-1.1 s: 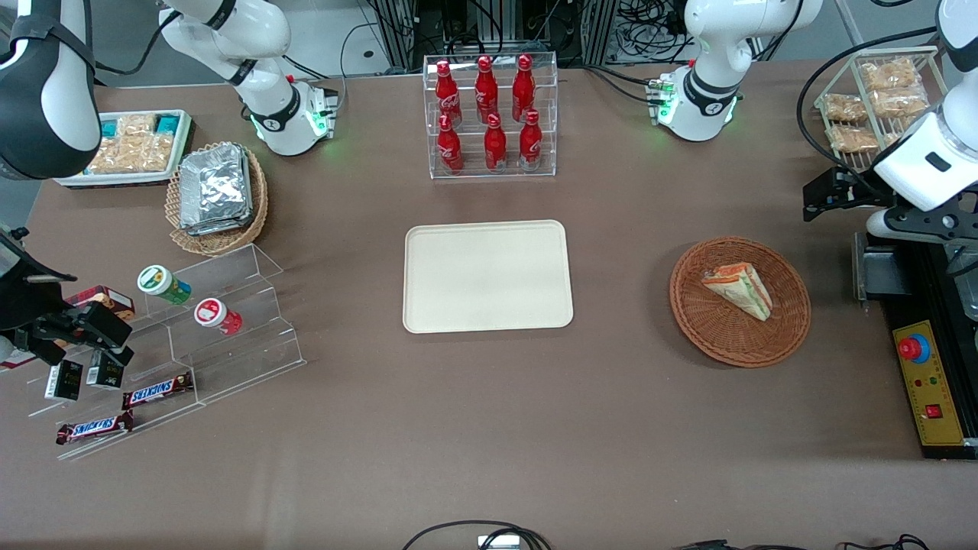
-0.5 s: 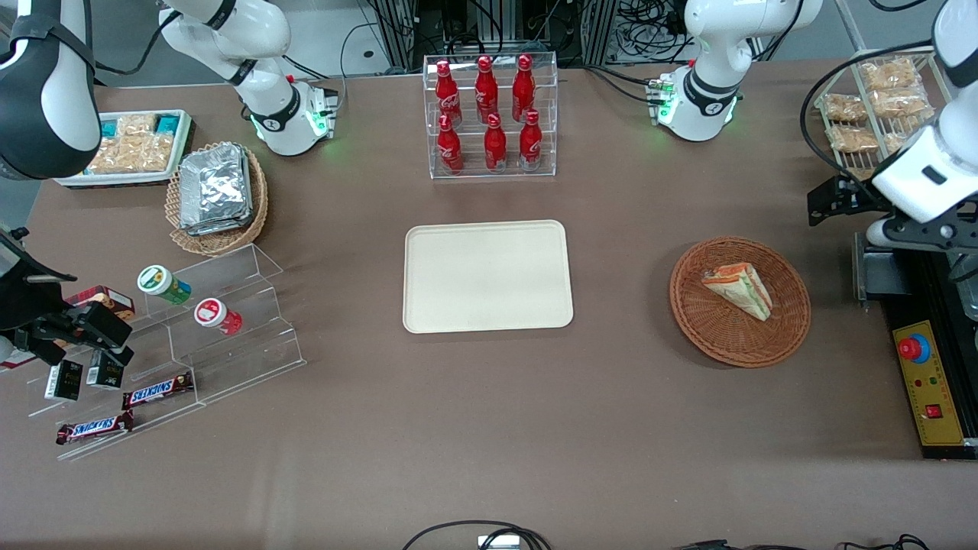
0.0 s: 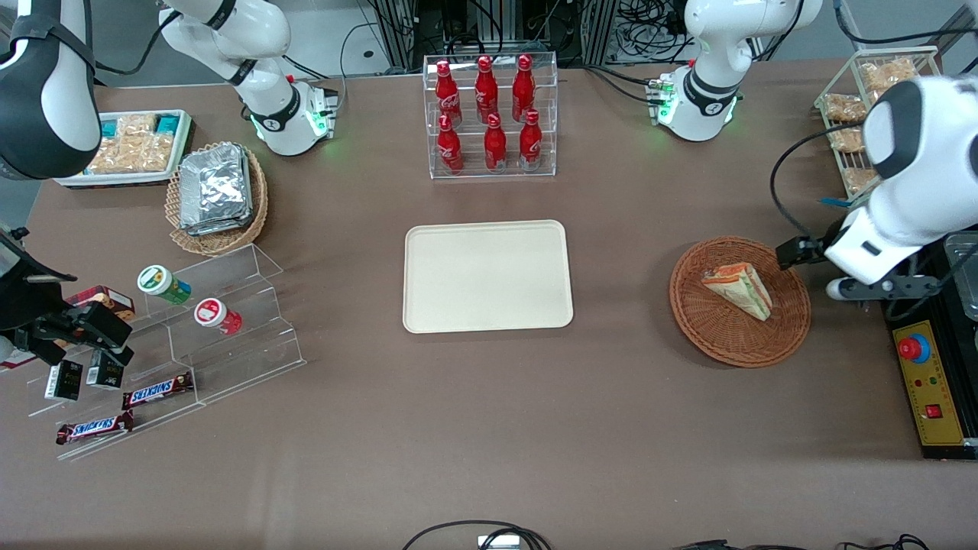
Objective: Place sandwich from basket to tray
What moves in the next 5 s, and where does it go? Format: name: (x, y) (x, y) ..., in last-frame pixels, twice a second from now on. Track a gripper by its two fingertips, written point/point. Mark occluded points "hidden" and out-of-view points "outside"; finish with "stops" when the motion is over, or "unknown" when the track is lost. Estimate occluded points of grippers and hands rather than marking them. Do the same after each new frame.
wrapped triangular sandwich: (740, 289) (740, 289) (740, 289) (740, 290) (741, 293) (745, 293) (752, 291) (723, 293) (660, 287) (594, 270) (548, 262)
gripper: (783, 266)/(837, 263) (759, 282)/(801, 265) (746, 295)/(777, 270) (729, 302)/(756, 274) (723, 302)/(747, 276) (729, 295)/(740, 284) (744, 285)/(751, 280) (721, 286)/(729, 282) (648, 268)/(657, 266) (588, 244)/(598, 244) (539, 235)/(548, 236)

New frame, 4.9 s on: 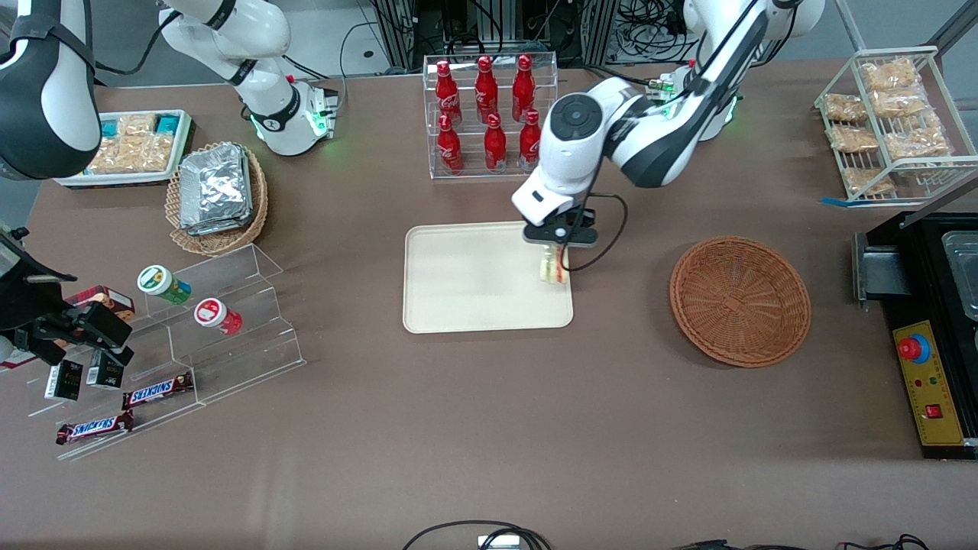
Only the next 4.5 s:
wrapped triangular sandwich: (553, 263) (537, 261) (536, 265) (536, 264) (534, 262) hidden (532, 258) stops
gripper: (549, 237)/(558, 237) (534, 238)/(543, 239) (532, 251)/(540, 252) (525, 248)/(542, 250) (518, 251)/(547, 251) (521, 270)/(561, 266) (558, 304)/(601, 290) (611, 320)/(655, 296) (678, 312)/(728, 290) (782, 252)/(842, 239)

